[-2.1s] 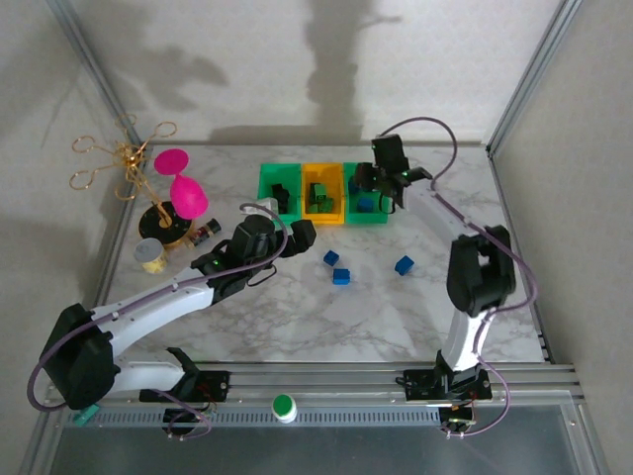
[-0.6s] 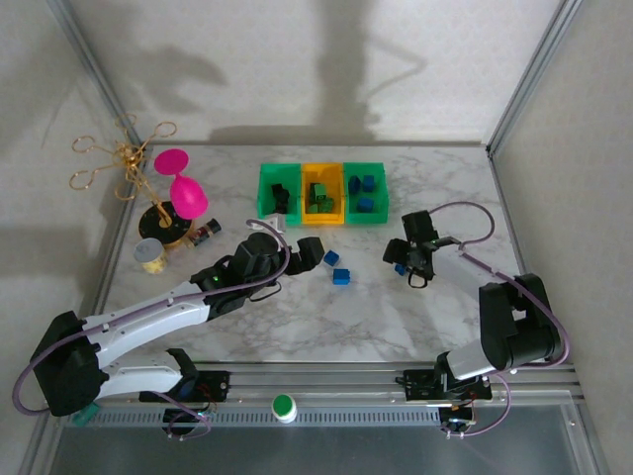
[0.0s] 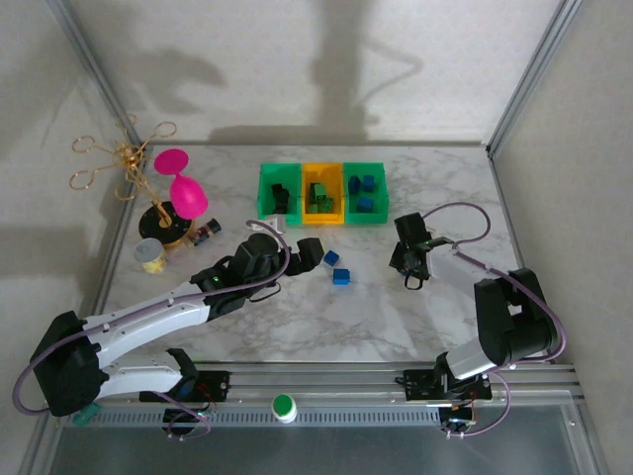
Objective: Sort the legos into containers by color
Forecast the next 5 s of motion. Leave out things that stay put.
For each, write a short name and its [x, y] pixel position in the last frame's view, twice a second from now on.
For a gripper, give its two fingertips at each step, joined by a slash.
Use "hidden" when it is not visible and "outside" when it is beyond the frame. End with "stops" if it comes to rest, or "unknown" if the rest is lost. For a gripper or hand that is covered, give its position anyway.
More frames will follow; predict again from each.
robot's left gripper: [289, 249]/[319, 243] [287, 248]/[317, 242] [279, 237]/[308, 229] [276, 231]/[306, 223] [273, 230]/[303, 221] [272, 231]/[301, 223] [262, 246]/[291, 238] [257, 250]/[286, 241] [257, 249]/[286, 240] [257, 249]/[286, 240] [264, 245]/[294, 235]
robot's right gripper: [400, 261]/[413, 267] [404, 252]/[415, 256] [382, 205]/[393, 207] [364, 184]/[375, 185] [359, 186]/[373, 188] [354, 191]/[372, 193] [334, 249]/[355, 246] [322, 256]/[339, 250] [324, 260]/[336, 254] [329, 255]/[338, 250] [353, 201]/[363, 201]

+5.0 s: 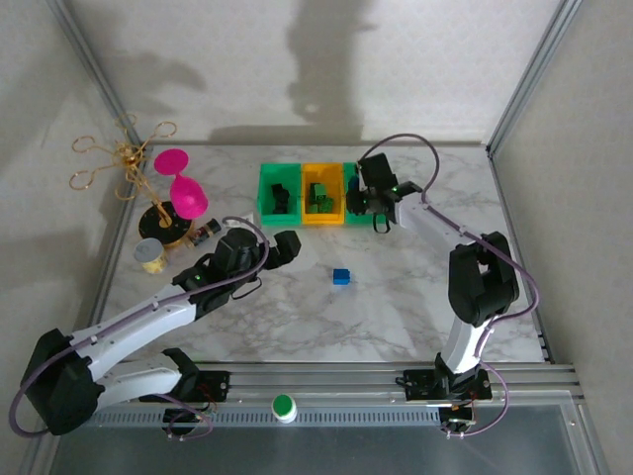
blue lego brick: [341, 276] [341, 276] [341, 276] [341, 276] [341, 276] hidden hidden hidden hidden [367, 195] [367, 195]
robot's left gripper: [264, 245]/[294, 236] [272, 235]/[301, 226] [272, 235]/[302, 227] [270, 235]/[299, 227] [259, 253]/[288, 245] [257, 257]/[286, 249] [257, 257]/[286, 249] [266, 246]/[295, 238] [270, 239]/[300, 232] [260, 237]/[291, 230] [166, 253]/[201, 236]
robot's right gripper: [352, 202]/[362, 201] [357, 190]/[367, 190] [356, 187]/[370, 187] [355, 199]/[374, 199] [334, 272]/[358, 269] [332, 277]/[351, 276] [335, 267]/[350, 267] [356, 205]/[372, 207] [358, 191]/[374, 193] [363, 188]/[389, 191] [434, 234]/[469, 245]

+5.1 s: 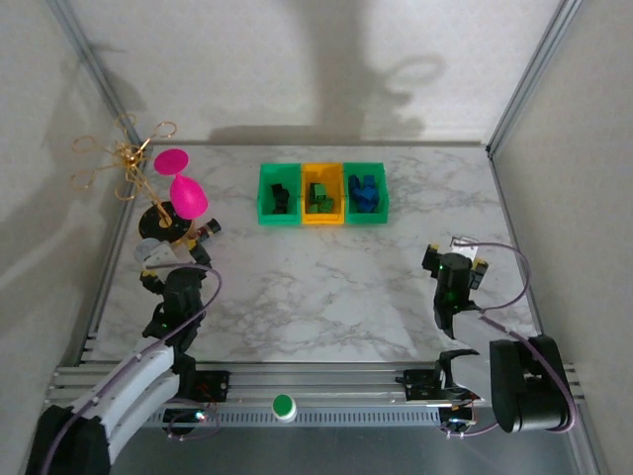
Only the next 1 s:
robot's left gripper: [154, 262]/[187, 243] [160, 249]/[193, 235] [175, 230]/[209, 221]
robot's right gripper: [438, 247]/[472, 258] [424, 231]/[457, 236] [424, 228]/[458, 232]

